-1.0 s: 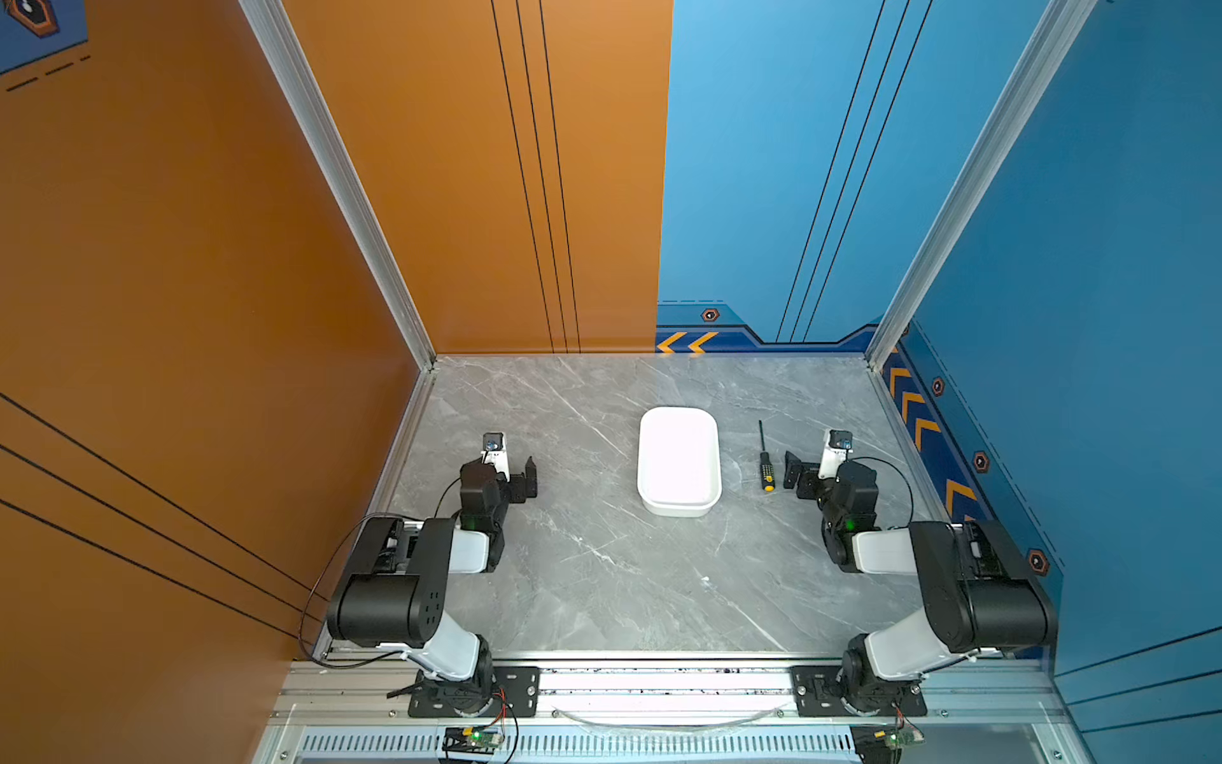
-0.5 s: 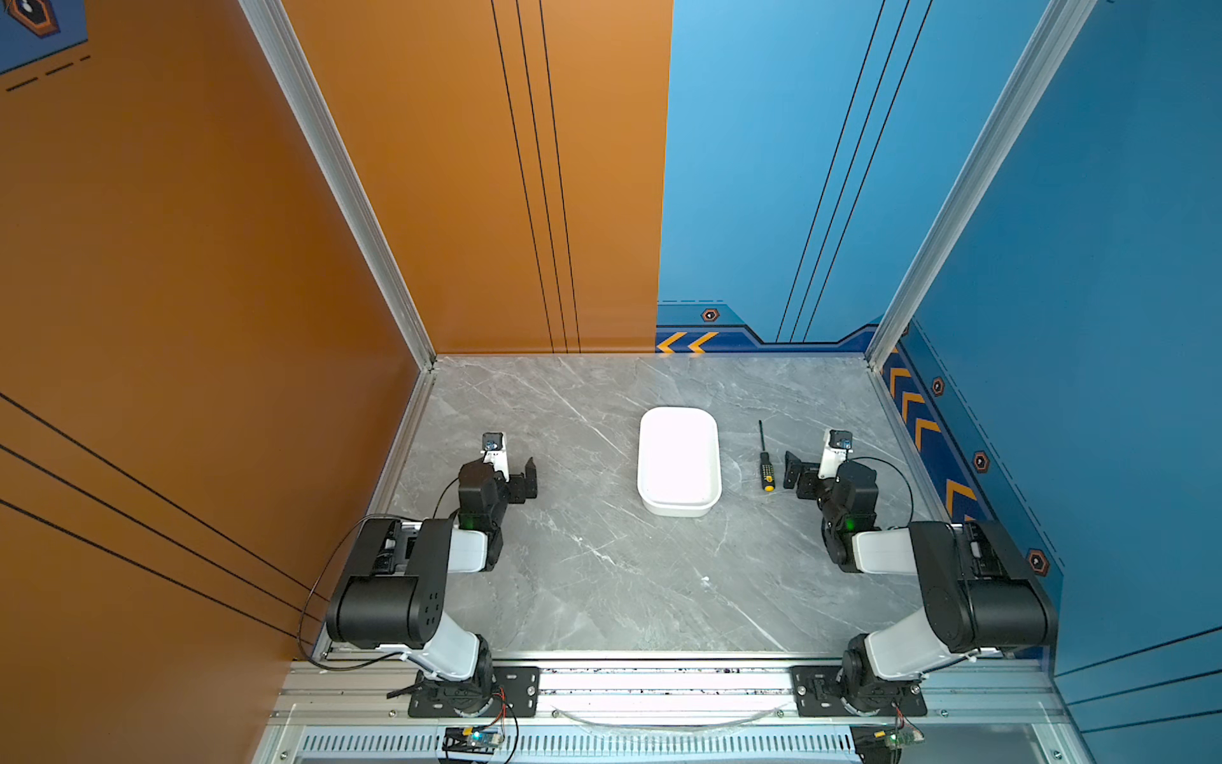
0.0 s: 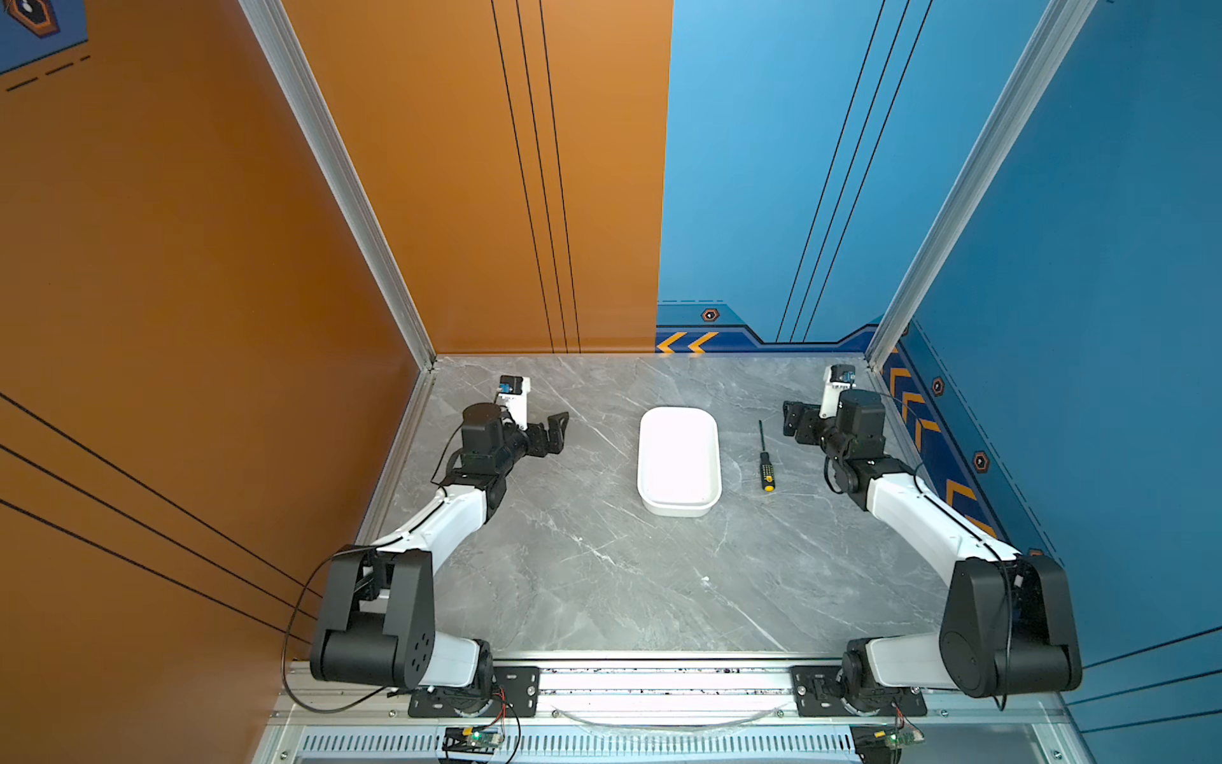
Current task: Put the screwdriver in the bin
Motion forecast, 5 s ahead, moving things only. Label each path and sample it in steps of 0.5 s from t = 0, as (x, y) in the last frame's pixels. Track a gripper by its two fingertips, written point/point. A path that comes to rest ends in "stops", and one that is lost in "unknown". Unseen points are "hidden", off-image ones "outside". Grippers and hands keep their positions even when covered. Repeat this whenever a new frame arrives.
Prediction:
black and yellow screwdriver: (766, 460) (766, 460) (766, 460) (766, 460) (764, 458) (726, 401) (698, 432) (680, 457) stops
left gripper: (563, 424)/(567, 413) (609, 439)/(611, 432) (630, 464)/(630, 458) (636, 472)/(636, 464) (636, 472)/(636, 464) (628, 464)/(628, 458) (623, 465)/(623, 458) (620, 466)/(620, 458) (617, 466)/(617, 458) (617, 466)/(617, 458) (596, 462)/(598, 453)
right gripper: (785, 414)/(785, 401) (747, 466)/(747, 449) (748, 470)/(764, 466) (756, 476)/(773, 472) (760, 474)/(771, 472) (720, 418)/(731, 416) (692, 449)/(704, 449) (673, 473)/(686, 473) (669, 479)/(682, 479) (668, 478)/(684, 478) (684, 441)/(692, 431)

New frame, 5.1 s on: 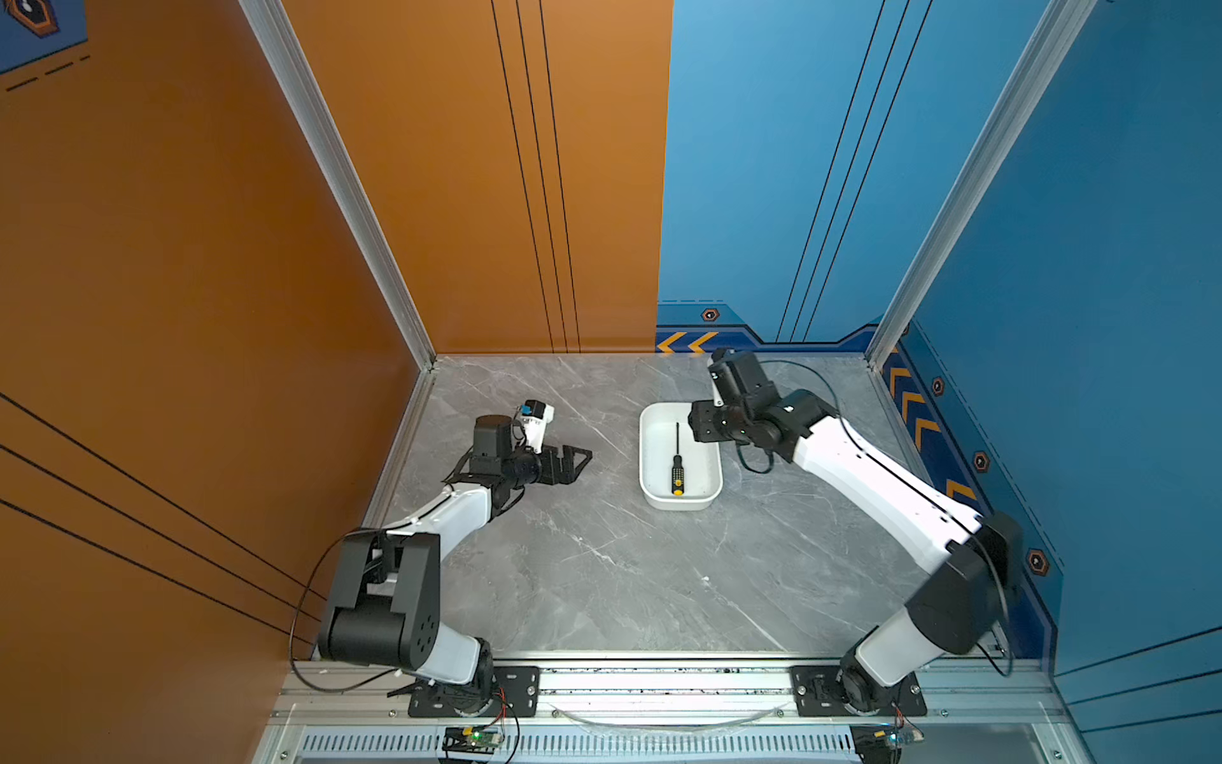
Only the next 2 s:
left gripper: (588, 460)/(592, 451) (522, 477)/(522, 465) (524, 470)/(523, 459) stops
right gripper: (689, 428)/(695, 414) (806, 493)/(809, 478) (798, 474)/(801, 462) (791, 463)/(793, 452) (789, 462)/(791, 451)

